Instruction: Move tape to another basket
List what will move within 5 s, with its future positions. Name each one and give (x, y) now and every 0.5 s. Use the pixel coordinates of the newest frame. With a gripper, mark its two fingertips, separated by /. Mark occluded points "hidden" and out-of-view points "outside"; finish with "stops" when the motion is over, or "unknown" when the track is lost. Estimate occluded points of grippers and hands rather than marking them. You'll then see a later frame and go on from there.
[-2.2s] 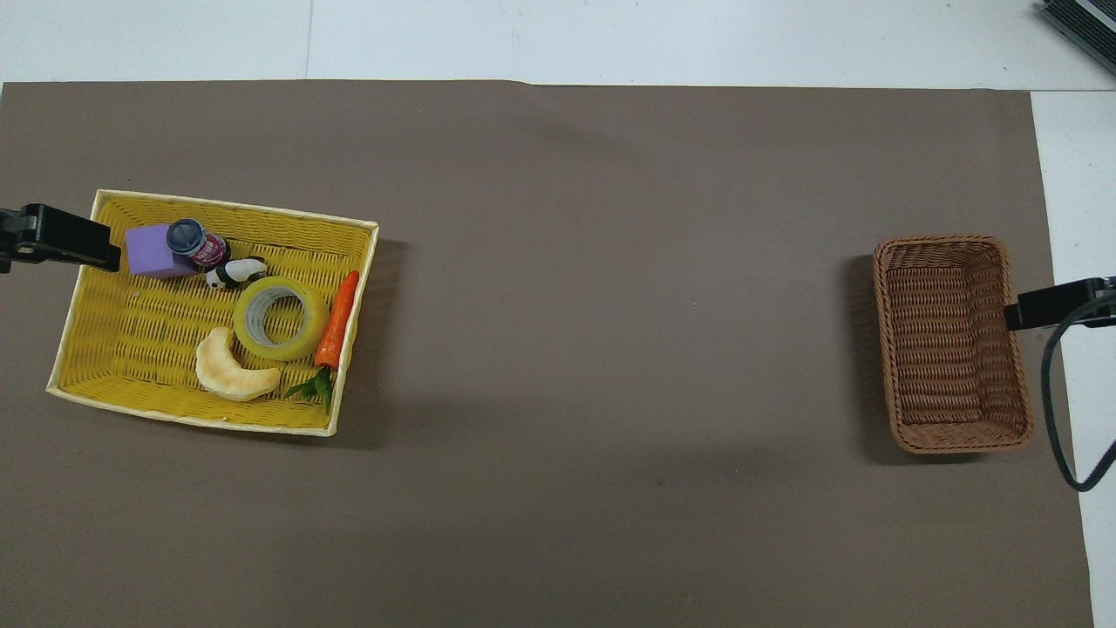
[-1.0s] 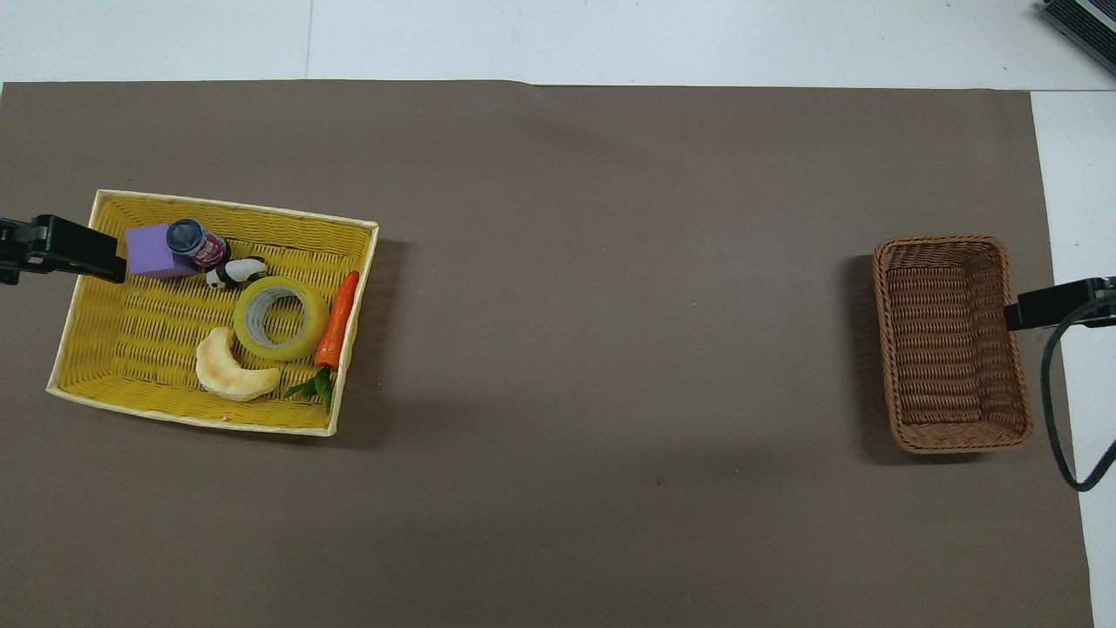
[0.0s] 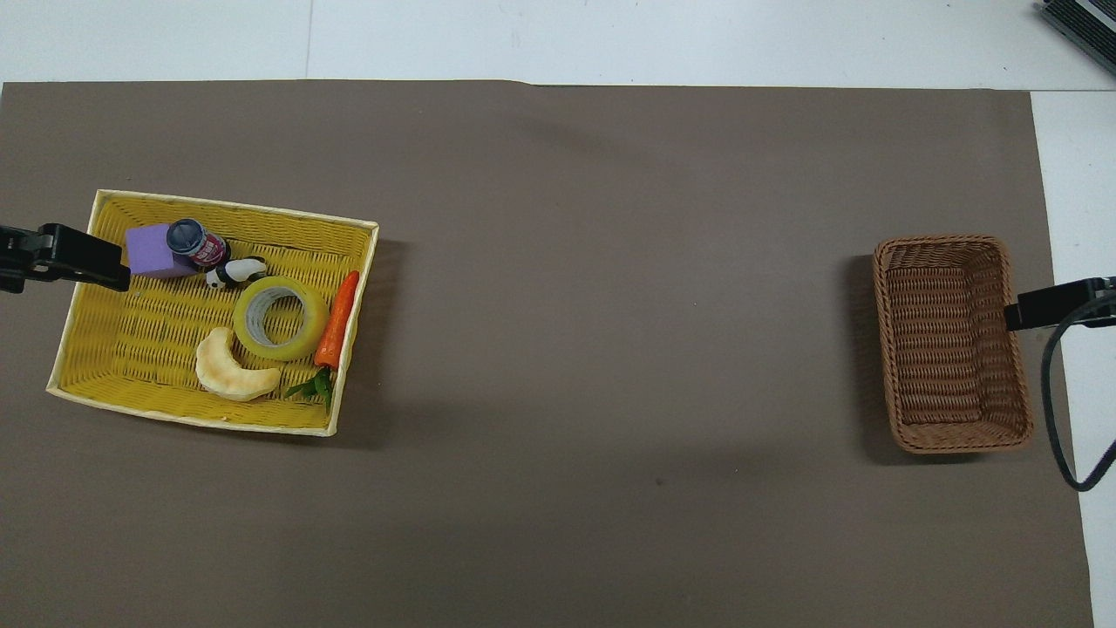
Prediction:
yellow tape roll: (279, 318) (279, 318) (279, 318) (279, 318) (279, 318) (279, 318) (278, 321) (267, 311) (242, 295) (211, 286) (266, 285)
robot's left gripper: (116, 278)/(16, 280) (158, 288)/(67, 290) (202, 294)/(122, 295) (226, 308)/(155, 308) (256, 313)/(191, 313) (269, 320)/(209, 320) (258, 323)/(232, 323) (249, 318)/(234, 318) (221, 295)/(205, 295) (160, 285)/(141, 285) (233, 288)/(214, 291)
robot's right gripper: outside/(1019, 317) outside/(1019, 317) outside/(1019, 317) outside/(1019, 317) outside/(1019, 317) outside/(1020, 317) outside/(1020, 317) (1113, 309)/(1015, 317) (1080, 317)/(986, 326) (951, 321)/(863, 329) (851, 322)/(764, 319)

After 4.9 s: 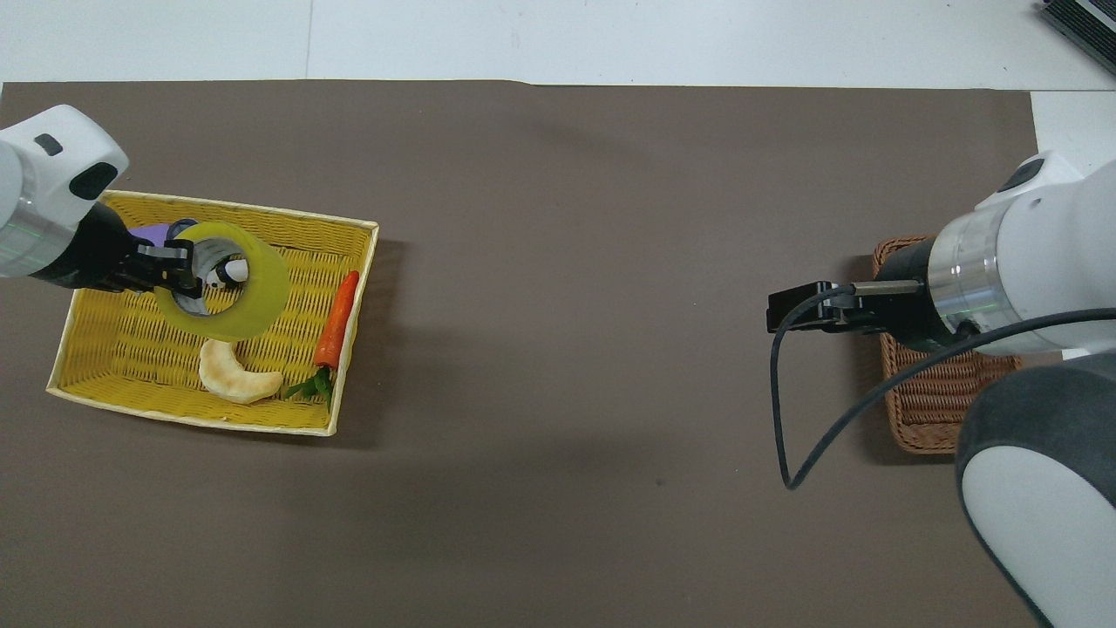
yellow tape roll: (221, 281) (377, 296) (500, 321) (520, 330) (539, 338) (558, 365) (560, 366) (568, 335) (575, 338) (579, 342) (598, 328)
robot's left gripper: (191, 286)/(172, 287) (343, 301)/(324, 305) (468, 327)/(449, 331) (490, 336)/(472, 339) (508, 345)/(490, 349) (524, 368)/(505, 371) (527, 370)/(508, 374) (536, 341)/(517, 345) (543, 344)/(524, 348) (549, 348)/(530, 353) (563, 331)/(493, 349)
robot's right gripper: (865, 322)/(777, 320) (769, 332)/(681, 327) (671, 350)/(583, 349) (651, 356)/(568, 355) (655, 353)/(576, 358) (655, 335)/(577, 337) (657, 333)/(579, 335) (667, 333)/(590, 339) (657, 337)/(595, 346) (642, 343)/(605, 348) (650, 328)/(624, 332)

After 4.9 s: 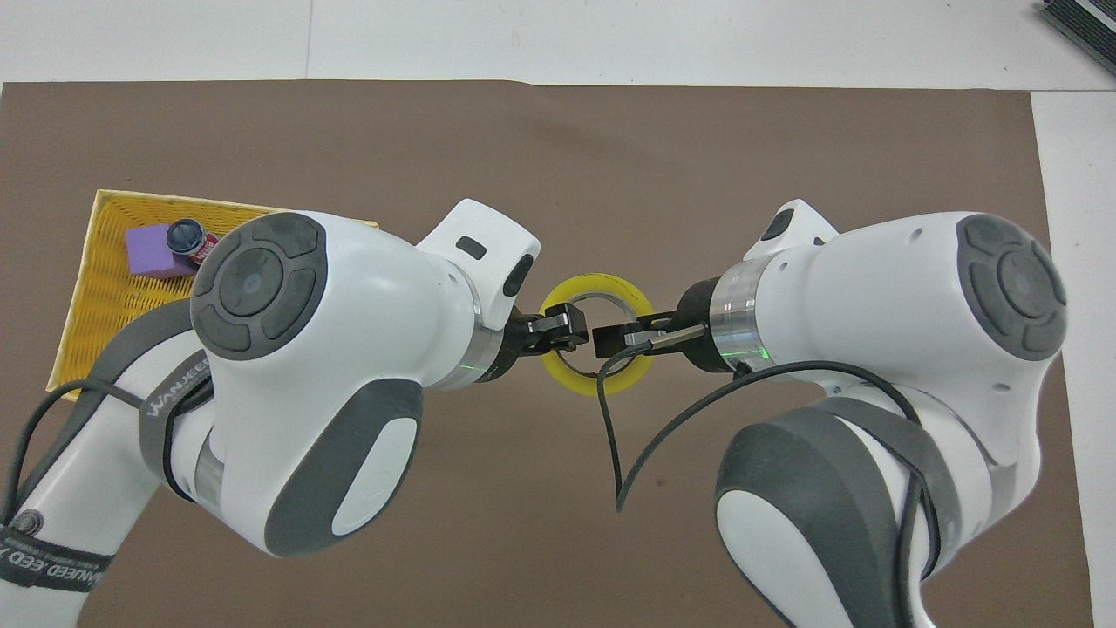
yellow tape roll: (596, 335) (602, 326) (606, 323) (611, 320) (615, 318) (643, 316) (684, 314) (736, 311) (888, 305) (946, 315) (971, 327)
robot's left gripper: (564, 335)/(501, 351) (577, 316)/(498, 342) (534, 266)/(461, 310) (436, 259)/(363, 304) (304, 262)/(222, 290) (183, 302)/(87, 303) (108, 321)/(5, 319) (109, 327)/(6, 325) (102, 324)/outside stops
robot's right gripper: (650, 332)/(624, 336) (663, 308)/(637, 314) (660, 308)/(639, 314) (660, 308)/(639, 314) (663, 308)/(641, 313) (676, 305)/(655, 311) (676, 305)/(655, 311) (728, 296)/(707, 306) (956, 297)/(934, 300) (1001, 312)/(982, 317) (1003, 313)/(985, 318)

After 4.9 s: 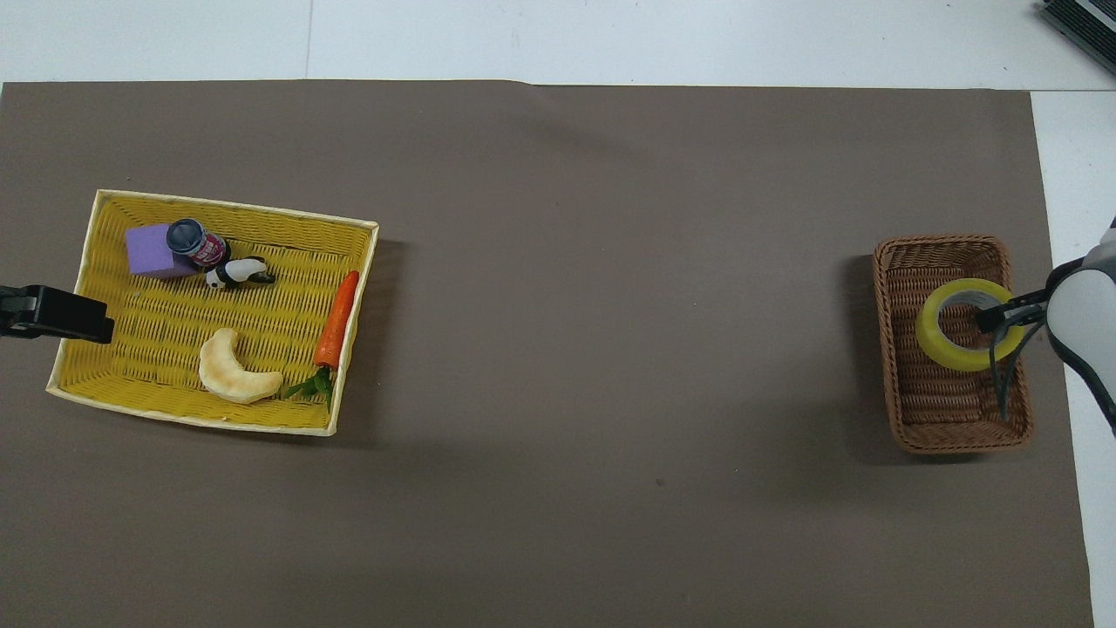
yellow tape roll: (970, 324) (977, 341) stops
robot's right gripper: (1006, 316)/(989, 321) (1008, 314)/(972, 325) (1036, 281)/(973, 300) (980, 280)/(902, 278) (940, 321)/(845, 307) (1105, 311)/(993, 284) outside/(1022, 291) outside/(1039, 299) outside/(1041, 302) outside/(1043, 313) outside/(1040, 314)

